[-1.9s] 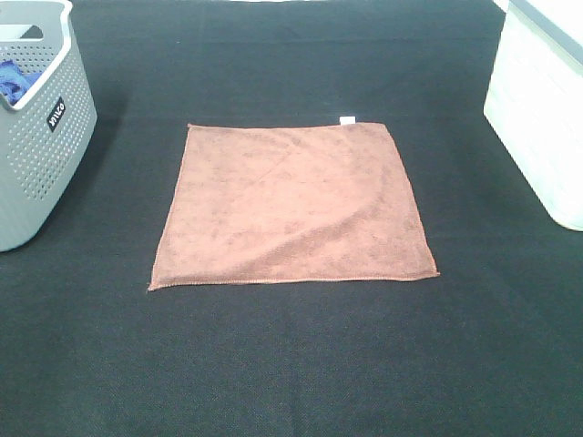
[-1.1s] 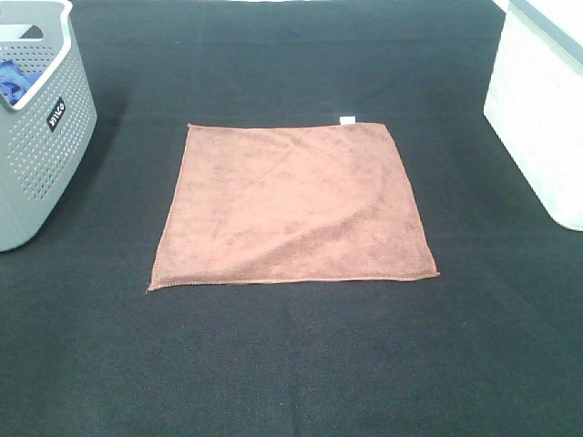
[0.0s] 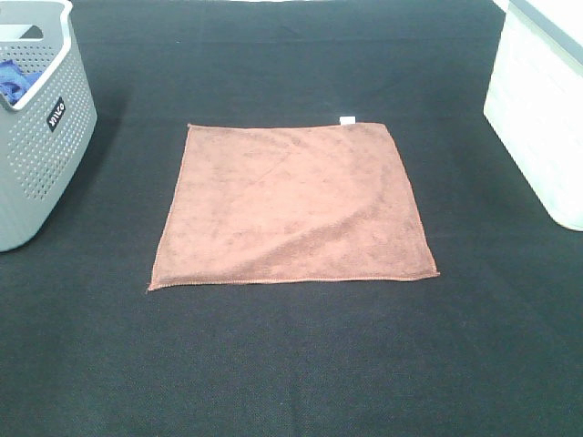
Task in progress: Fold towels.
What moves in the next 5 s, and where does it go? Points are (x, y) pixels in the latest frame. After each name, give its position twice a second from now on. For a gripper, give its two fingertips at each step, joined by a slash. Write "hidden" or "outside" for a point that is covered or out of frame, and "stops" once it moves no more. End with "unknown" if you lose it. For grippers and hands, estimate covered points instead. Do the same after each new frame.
left gripper: outside outside outside outside outside outside outside (99, 265)/(80, 287) (149, 262)/(108, 287) (170, 251)/(133, 274) (206, 247)/(171, 265)
right gripper: outside outside outside outside outside outside outside (466, 258)/(522, 278) (440, 222)/(492, 240) (426, 236)/(475, 251) (402, 236)/(443, 250)

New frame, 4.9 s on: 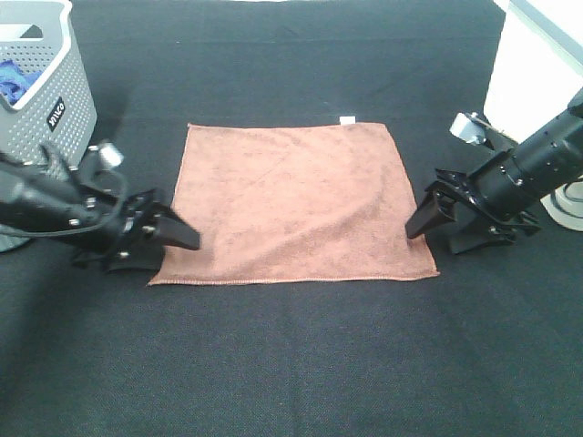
orange towel: (291, 207) (297, 207) (292, 233) (289, 261) (285, 238) (281, 204) (282, 195) stops
left gripper: (200, 246)/(162, 267) (221, 253)/(192, 262) (190, 299)/(173, 304) (161, 344)/(155, 347) (160, 270)/(154, 274) (166, 184)/(160, 188) (182, 175)/(176, 179) (191, 176)/(172, 183) (194, 176)/(147, 190) (203, 183)/(169, 195) (195, 190)/(184, 192)
right gripper: (408, 236)/(453, 251) (388, 240)/(419, 248) (407, 272)/(425, 278) (426, 310)/(433, 313) (414, 248)/(420, 251) (395, 169)/(401, 172) (384, 160)/(391, 163) (383, 174)/(405, 180) (390, 190)/(444, 201) (394, 195)/(448, 203) (394, 195)/(448, 203)

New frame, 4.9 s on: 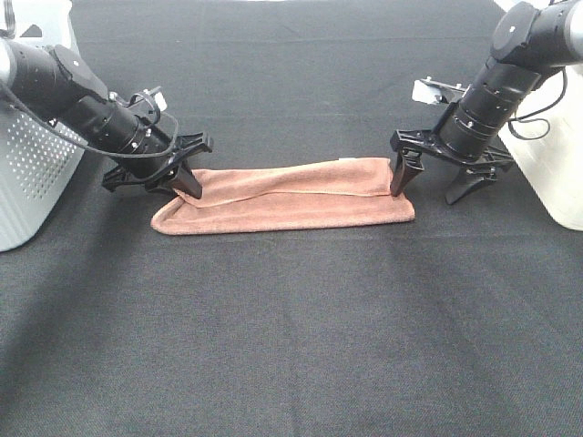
orange towel: (286, 198) (240, 181) (267, 175) (289, 179) (309, 185) (309, 185) (309, 185) (316, 187) stops
left gripper: (201, 197)/(189, 198) (158, 149)/(150, 152) (240, 115)/(232, 119) (302, 115)/(275, 134) (359, 120)/(310, 156) (313, 74)/(263, 105) (282, 79)/(232, 106) (275, 88)/(224, 112) (265, 83)/(213, 103) (252, 71)/(198, 85) outside
right gripper: (394, 195)/(448, 203) (396, 196)/(450, 203) (396, 196)/(450, 203) (396, 196)/(450, 203) (396, 196)/(450, 203) (365, 125)/(420, 140) (305, 133)/(343, 165) (313, 159)/(350, 185) (343, 157)/(384, 174) (373, 144)/(421, 154) (410, 104)/(470, 100)

